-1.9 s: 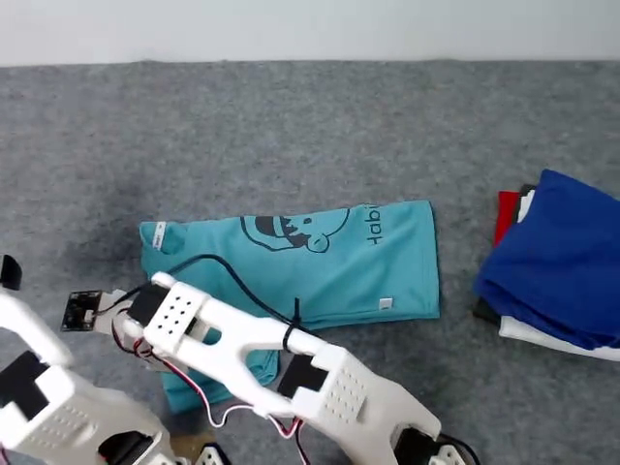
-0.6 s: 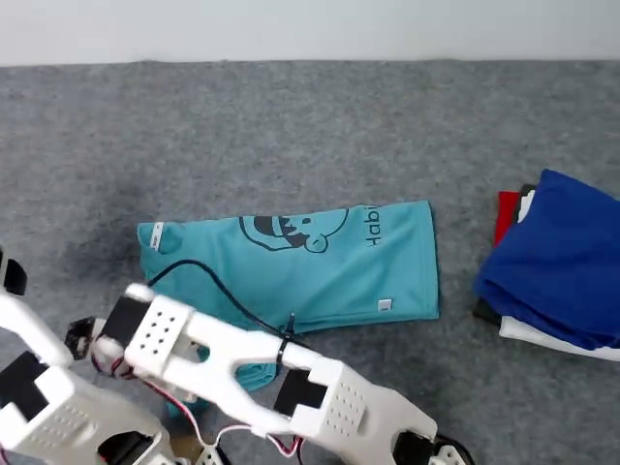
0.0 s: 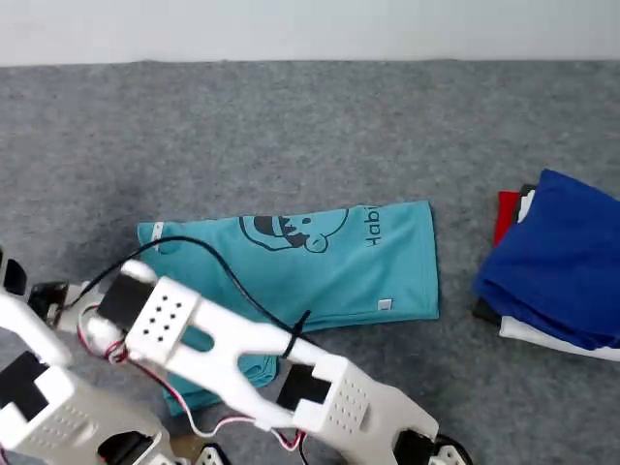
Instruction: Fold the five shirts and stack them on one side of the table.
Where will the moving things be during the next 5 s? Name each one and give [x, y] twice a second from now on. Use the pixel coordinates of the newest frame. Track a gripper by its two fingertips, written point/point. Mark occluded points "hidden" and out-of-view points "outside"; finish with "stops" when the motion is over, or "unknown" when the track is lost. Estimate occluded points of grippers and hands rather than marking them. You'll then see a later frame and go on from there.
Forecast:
teal printed shirt: [281, 285] [281, 285] [281, 285] [280, 286] [281, 281] [281, 275] [282, 269] stops
left gripper: [14, 263]/[1, 252] [14, 263]/[1, 252] [14, 263]/[1, 252] [14, 263]/[1, 252] [14, 263]/[1, 252] [14, 263]/[1, 252] [14, 263]/[1, 252] [11, 261]/[0, 252] [28, 261]/[12, 248] stops
right gripper: [161, 371]/[170, 346] [184, 401]/[195, 374] [198, 403]/[203, 390] [205, 385]/[209, 378] [212, 348]/[217, 341] [220, 305]/[225, 300] [228, 263]/[233, 258] [236, 264]/[242, 259] [244, 260]/[250, 255] [228, 282]/[233, 276] [231, 238]/[236, 233]

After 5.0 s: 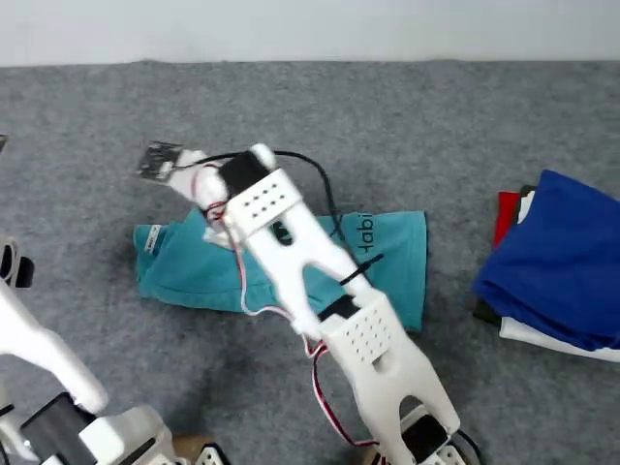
teal printed shirt: [282, 269] [282, 271] [282, 274] [282, 276] [283, 276] [283, 276] [283, 276] [283, 276] [283, 276] [267, 276] [248, 277]
left gripper: [25, 261]/[8, 248] [24, 261]/[7, 248] [24, 261]/[7, 248] [24, 261]/[7, 248] [24, 261]/[7, 248] [9, 270]/[0, 267] [41, 308]/[30, 303] [43, 314]/[34, 309] [41, 314]/[32, 309] [42, 318]/[34, 313] [45, 323]/[36, 319]
right gripper: [231, 238]/[236, 233] [203, 283]/[209, 277] [216, 273]/[225, 265] [241, 290]/[256, 283] [244, 287]/[265, 280] [276, 282]/[295, 271] [378, 248]/[401, 244] [389, 253]/[408, 251] [404, 259]/[415, 257] [358, 261]/[367, 259] [297, 264]/[305, 259]

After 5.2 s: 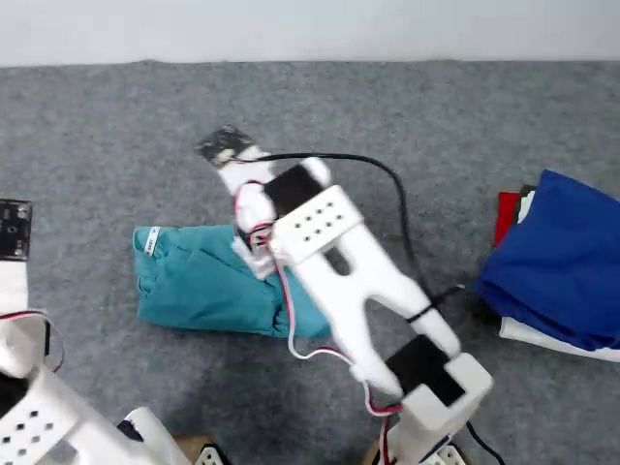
teal printed shirt: [240, 277] [230, 277] [219, 276] [211, 276] stops
left gripper: [46, 325]/[37, 321] [56, 334]/[47, 330] [66, 343]/[56, 339] [75, 350]/[65, 346] [73, 355]/[63, 351] [53, 370]/[43, 367] stops
right gripper: [272, 264]/[280, 260] [238, 262]/[245, 257] [203, 259]/[209, 254] [184, 257]/[189, 252] [204, 265]/[209, 260] [162, 282]/[167, 275] [201, 257]/[207, 251] [150, 297]/[155, 291] [147, 288]/[151, 281] [150, 278]/[158, 269] [172, 280]/[187, 264]

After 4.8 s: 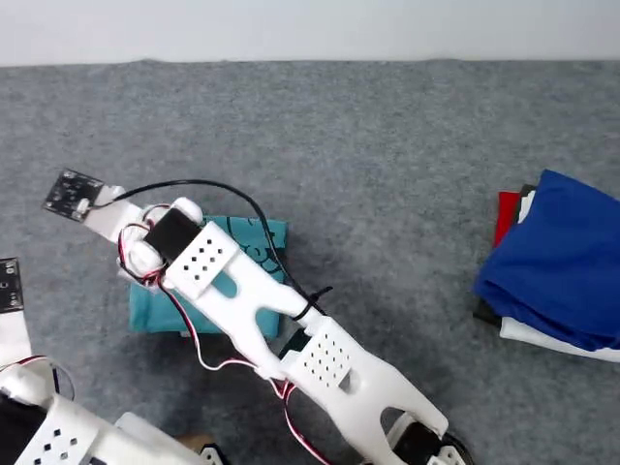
teal printed shirt: [208, 274] [208, 274] [208, 275] [213, 275] [230, 266] [326, 252] [353, 250] stops
right gripper: [158, 272]/[170, 259] [193, 291]/[211, 273] [218, 310]/[249, 281] [238, 318]/[281, 255] [271, 289]/[296, 240] [380, 250]/[399, 231] [397, 240]/[426, 221] [367, 263]/[404, 224] [327, 306]/[358, 254] [309, 258]/[338, 234] [284, 246]/[304, 236]

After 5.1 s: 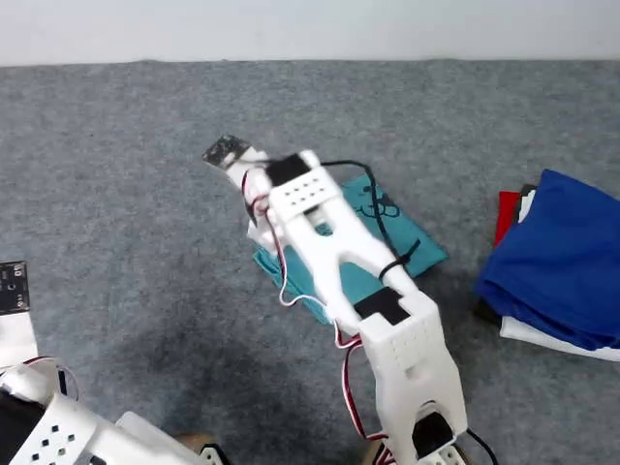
teal printed shirt: [349, 250] [349, 250] [349, 250] [356, 251] [362, 252] [369, 253] [456, 239] [529, 228] [564, 225] [566, 239] [569, 254]
left gripper: [60, 373]/[49, 369] [60, 373]/[49, 369] [46, 364]/[36, 361] [45, 364]/[35, 361] [44, 363]/[35, 360] [44, 362]/[34, 359] [44, 362]/[34, 359] [44, 362]/[34, 359] [43, 363]/[33, 360] [40, 368]/[30, 365] [37, 372]/[27, 370]
right gripper: [278, 247]/[296, 238] [336, 206]/[363, 201] [343, 246]/[409, 241] [358, 243]/[408, 242] [373, 241]/[408, 243] [388, 238]/[408, 243] [461, 217]/[479, 219] [543, 216]/[559, 221] [593, 216]/[608, 225] [603, 222]/[614, 233] [612, 228]/[618, 241]

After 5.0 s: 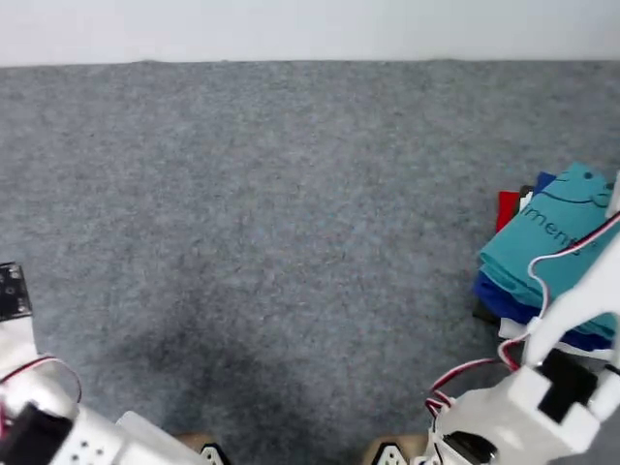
left gripper: [37, 372]/[27, 370] [47, 377]/[38, 375] [53, 378]/[43, 376] [56, 376]/[46, 374] [85, 357]/[75, 355] [131, 326]/[121, 324] [177, 295]/[168, 294] [196, 284]/[185, 283] [197, 285]/[187, 284] stops
right gripper: [612, 228]/[618, 241] [608, 237]/[618, 253] [590, 230]/[605, 244] [561, 213]/[581, 222] [527, 227]/[546, 234] [487, 264]/[503, 268] [448, 301]/[460, 303] [426, 328]/[436, 329] [422, 338]/[432, 339] [421, 339]/[430, 340] [431, 340]/[441, 341]

